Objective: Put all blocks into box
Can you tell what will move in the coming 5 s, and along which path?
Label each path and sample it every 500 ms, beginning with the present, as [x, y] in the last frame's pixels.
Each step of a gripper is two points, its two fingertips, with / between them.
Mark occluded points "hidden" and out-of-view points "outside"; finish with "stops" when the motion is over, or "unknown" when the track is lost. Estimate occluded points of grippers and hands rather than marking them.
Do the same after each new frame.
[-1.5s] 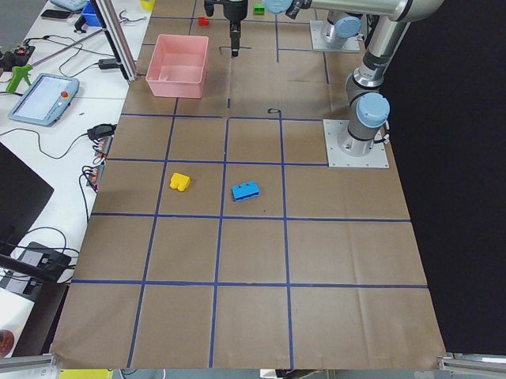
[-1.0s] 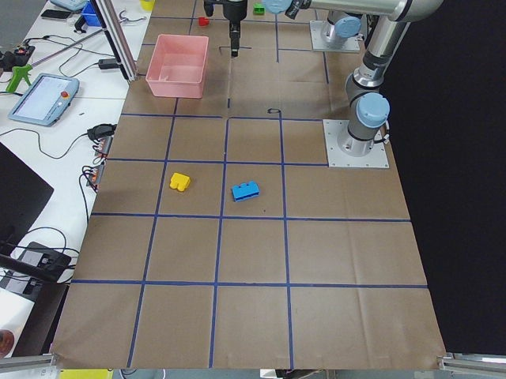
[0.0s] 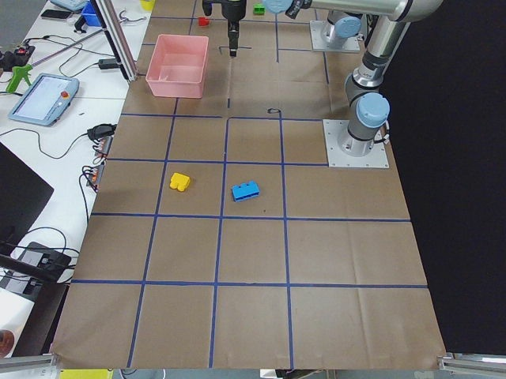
robot's left gripper: [233, 56]/[233, 40] [231, 69]/[228, 52] [237, 116]/[227, 96] [253, 157]/[240, 137] [253, 178]/[242, 158] [248, 190]/[240, 171] [245, 196]/[237, 177] [242, 200]/[234, 181] [242, 200]/[234, 182] [242, 201]/[235, 183] [243, 199]/[237, 186]
robot's right gripper: outside outside outside outside outside outside outside outside outside outside [260, 4]/outside

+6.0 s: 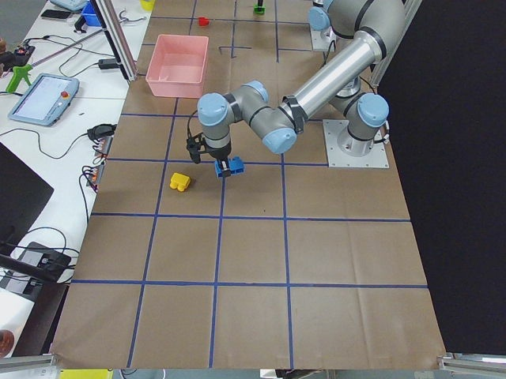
blue block: [229, 167] [208, 127] [187, 87] [173, 63] [175, 73] [176, 78] stops
green block: [259, 9] [258, 7] [258, 5] [258, 3] hidden hidden hidden [183, 17] [183, 32] [183, 58] [183, 68]
robot's left gripper: [226, 176]/[222, 163] [194, 134]/[194, 121] [171, 84]/[172, 72] [167, 65]/[168, 54] [170, 70]/[171, 61] [164, 61]/[166, 46] [159, 63]/[159, 46] [156, 104]/[159, 85] [159, 154]/[167, 133] [161, 173]/[172, 153] [164, 187]/[173, 168]
robot's right gripper: [260, 11]/[261, 3] [261, 12]/[261, 4] [261, 12]/[261, 5] [261, 4]/outside outside outside outside [193, 10]/[189, 3] [185, 31]/[184, 23] [182, 30]/[179, 19] [194, 11]/outside

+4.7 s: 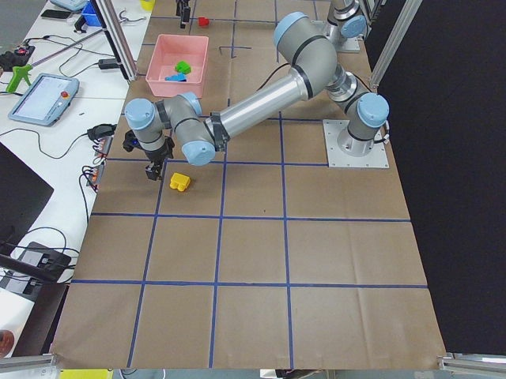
yellow block: [179, 182] [179, 182] [180, 182] [181, 182] [180, 184] [172, 163] [164, 141] [166, 118] [168, 95] [170, 72] hidden
red block: [203, 21] [203, 21] [203, 21] [203, 21] [203, 21] [203, 21] [203, 21] [206, 15] [208, 9] [211, 3] hidden
robot's left gripper: [161, 179]/[171, 160] [169, 189]/[178, 170] [175, 192]/[184, 174] [177, 192]/[185, 176] [177, 191]/[183, 178] [171, 188]/[178, 176] [160, 151]/[167, 139] [164, 93]/[166, 82] [172, 65]/[171, 54] [171, 73]/[170, 62] [168, 68]/[166, 53]
robot's right gripper: [184, 25]/[180, 13] [203, 3]/outside [210, 8]/outside [210, 22]/[208, 13] [209, 28]/[208, 20] [207, 27]/[207, 19] [205, 25]/[205, 18] [205, 25]/[205, 20] [206, 17]/[206, 13] [213, 5]/[213, 2] outside

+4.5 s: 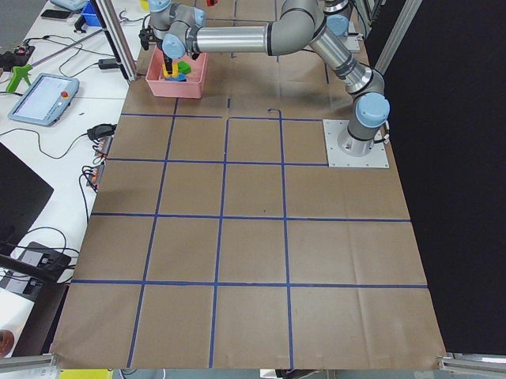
red block: [211, 2] hidden hidden [188, 30] [189, 44] [190, 59] [194, 58] [198, 57] stops
robot's left gripper: [171, 73]/[170, 62] [167, 67]/[166, 53] [176, 61]/[177, 46] [213, 56]/[214, 41] [229, 56]/[228, 41] [232, 62]/[232, 47] [229, 63]/[229, 47] stops
robot's right gripper: [213, 5]/[213, 1] outside outside [195, 22]/[197, 19] [183, 39]/[186, 36] [183, 40]/[188, 31] [191, 28]/[195, 19] outside outside outside outside

